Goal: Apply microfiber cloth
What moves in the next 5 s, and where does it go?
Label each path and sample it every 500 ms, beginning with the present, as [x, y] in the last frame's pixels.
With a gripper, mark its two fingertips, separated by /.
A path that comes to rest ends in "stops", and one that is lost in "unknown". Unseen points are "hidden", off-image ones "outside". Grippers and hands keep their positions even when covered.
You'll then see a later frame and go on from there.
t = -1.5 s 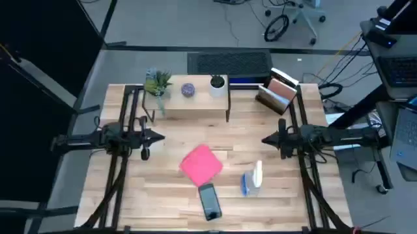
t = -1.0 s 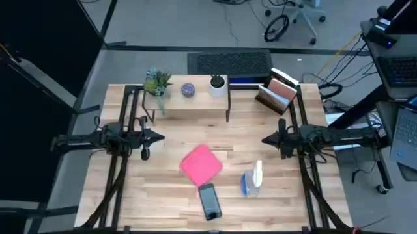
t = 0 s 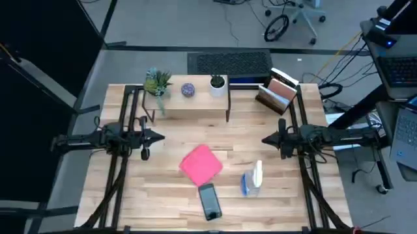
black smartphone: [210, 201] [210, 201] [210, 201] [210, 201] [210, 201] [210, 201] [210, 201] [210, 201] [210, 201] [212, 199] [219, 182]
left gripper: [165, 136]/[165, 138] [165, 136]/[165, 138] [165, 136]/[165, 138] [165, 136]/[165, 138] [166, 136]/[166, 138] [171, 140]/[171, 141] [183, 162]/[183, 163] [192, 185]/[191, 186] [202, 197]/[201, 199] [210, 199]/[209, 201] [216, 184]/[215, 186]

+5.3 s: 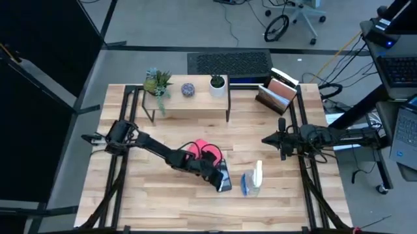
pink microfiber cloth: [202, 158] [201, 156] [201, 155] [194, 153] [179, 147] stops
clear spray bottle: [251, 180] [251, 180] [251, 180] [251, 180] [251, 180] [251, 180] [251, 180] [251, 183] [251, 186] [251, 190] [251, 192]
left gripper: [218, 178]/[217, 180] [211, 178]/[210, 180] [211, 177]/[210, 179] [207, 163]/[205, 165] [192, 159]/[192, 161] [199, 165]/[199, 166] [206, 170]/[206, 172] [208, 172]/[207, 174] [208, 172]/[208, 174] [210, 172]/[210, 174] [212, 173]/[212, 175]
right gripper: [261, 140]/[261, 141] [261, 142]/[261, 144] [265, 148]/[265, 149] [264, 144]/[264, 146] [261, 130]/[261, 131] [254, 134]/[254, 136] [248, 137]/[248, 141] [240, 147]/[240, 152] [231, 159]/[232, 165] [226, 162]/[228, 168] [223, 162]/[224, 170]

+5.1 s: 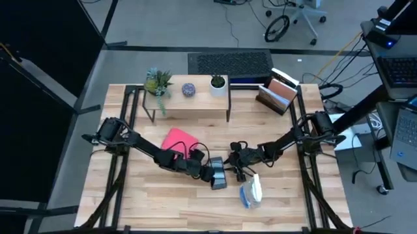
black smartphone: [218, 173] [218, 173] [218, 173] [218, 172] [216, 172] [215, 172] [216, 170] [217, 167] [217, 161] stops
left gripper: [214, 174]/[213, 176] [215, 174]/[214, 176] [221, 176]/[215, 177] [213, 174]/[212, 176] [214, 173]/[213, 176] [214, 172]/[213, 175] [217, 172]/[215, 174] [219, 169]/[216, 172] [218, 164]/[216, 166] stops
right gripper: [223, 162]/[224, 170] [222, 162]/[223, 170] [222, 162]/[223, 169] [225, 161]/[226, 168] [222, 162]/[224, 169] [220, 162]/[221, 171] [223, 159]/[224, 168] [234, 149]/[235, 159] [258, 143]/[258, 154] [270, 160]/[270, 171] [266, 170]/[267, 182]

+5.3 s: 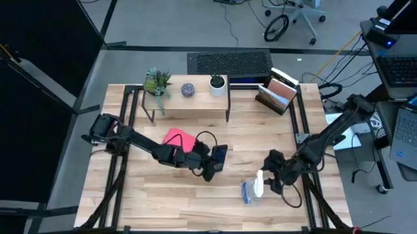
black smartphone: [218, 159] [222, 157] [227, 155] [229, 154] [230, 153] [232, 150] [234, 146] [238, 142] [249, 144] [251, 146] [252, 148]
left gripper: [220, 162]/[217, 164] [223, 161]/[220, 162] [227, 158]/[225, 160] [230, 157]/[227, 159] [231, 156]/[228, 158] [232, 153]/[230, 156] [235, 149]/[232, 152] [240, 145]/[237, 147] [251, 147]/[249, 148] [253, 149]/[250, 150] [254, 152]/[252, 152]
right gripper: [260, 170]/[263, 182] [261, 164]/[263, 177] [261, 160]/[263, 178] [264, 167]/[268, 185] [266, 174]/[272, 195] [263, 173]/[265, 197] [259, 171]/[261, 194] [254, 170]/[259, 194] [254, 170]/[259, 194] [254, 171]/[259, 192] [254, 171]/[258, 191]

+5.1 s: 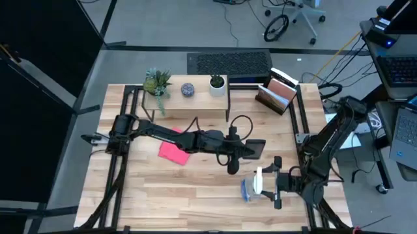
black smartphone: [253, 149] [247, 144] [243, 142] [243, 142] [243, 142] [234, 143] [219, 158] [211, 174] [213, 178] [216, 180] [216, 180]
clear spray bottle: [252, 186] [258, 195] [257, 188] [256, 186] [256, 183] [258, 187] stops
left gripper: [255, 152]/[252, 152] [248, 148]/[246, 147] [244, 145]/[242, 144] [244, 145]/[242, 144] [244, 145]/[242, 144] [234, 146]/[233, 145] [219, 161]/[218, 160] [211, 176]/[209, 176] [213, 179]/[210, 179] [217, 179]/[210, 180] [210, 173]/[204, 181]
right gripper: [253, 172]/[258, 190] [257, 178]/[267, 197] [257, 171]/[265, 191] [258, 168]/[264, 188] [258, 165]/[263, 186] [268, 171]/[275, 190] [272, 172]/[281, 190] [272, 171]/[281, 189] [271, 172]/[279, 189] [271, 172]/[279, 189] [281, 147]/[290, 169]

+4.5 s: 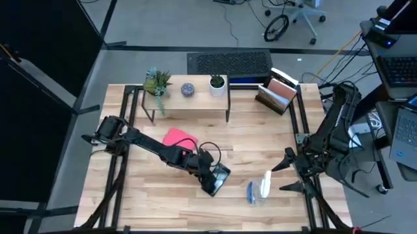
pink microfiber cloth: [178, 146] [178, 146] [178, 146] [178, 146] [178, 146] [178, 146] [178, 146] [178, 146] [178, 146] [189, 146] [208, 145]
left gripper: [217, 179]/[210, 180] [210, 173]/[204, 181] [211, 173]/[205, 182] [211, 174]/[205, 183] [211, 175]/[206, 183] [200, 162]/[195, 173] [188, 149]/[184, 162] [176, 142]/[172, 156] [173, 142]/[170, 155] [175, 144]/[172, 157] [179, 146]/[175, 160]
right gripper: [271, 172]/[279, 189] [281, 147]/[290, 169] [237, 142]/[235, 158] [226, 158]/[226, 171] [214, 174]/[218, 184] [216, 168]/[219, 178] [217, 163]/[220, 173] [195, 148]/[196, 158] [182, 143]/[181, 150] [191, 145]/[191, 148] [208, 144]/[208, 147]

